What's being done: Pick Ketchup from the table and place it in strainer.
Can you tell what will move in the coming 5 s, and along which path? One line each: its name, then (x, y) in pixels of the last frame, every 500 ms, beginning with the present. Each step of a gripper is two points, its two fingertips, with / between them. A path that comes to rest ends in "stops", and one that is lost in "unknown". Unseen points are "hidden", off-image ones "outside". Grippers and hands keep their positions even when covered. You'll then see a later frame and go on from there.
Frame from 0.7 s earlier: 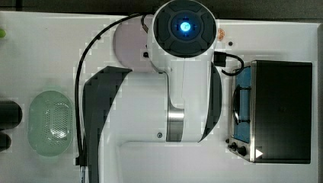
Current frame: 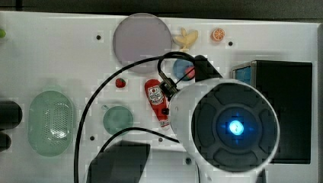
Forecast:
red ketchup bottle: (157, 103) (157, 103) (157, 103) (157, 103) (157, 103) (158, 103) (159, 102) (163, 99) (157, 95) (122, 101) (79, 110)
gripper: (196, 122)/(171, 93) (182, 110)/(154, 97) (176, 105)/(151, 106) (174, 97)/(151, 101) (171, 108)/(150, 112) (168, 106)/(149, 109) (167, 104)/(153, 107) (175, 101)/(158, 104) (177, 96)/(157, 99) (137, 102)/(117, 103) (79, 111)/(61, 113)

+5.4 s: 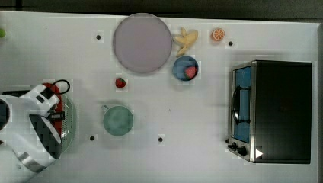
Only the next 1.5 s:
gripper: (59, 117)/(41, 118) (57, 116)/(39, 114) (61, 116)/(36, 113) (65, 116)/(40, 111)

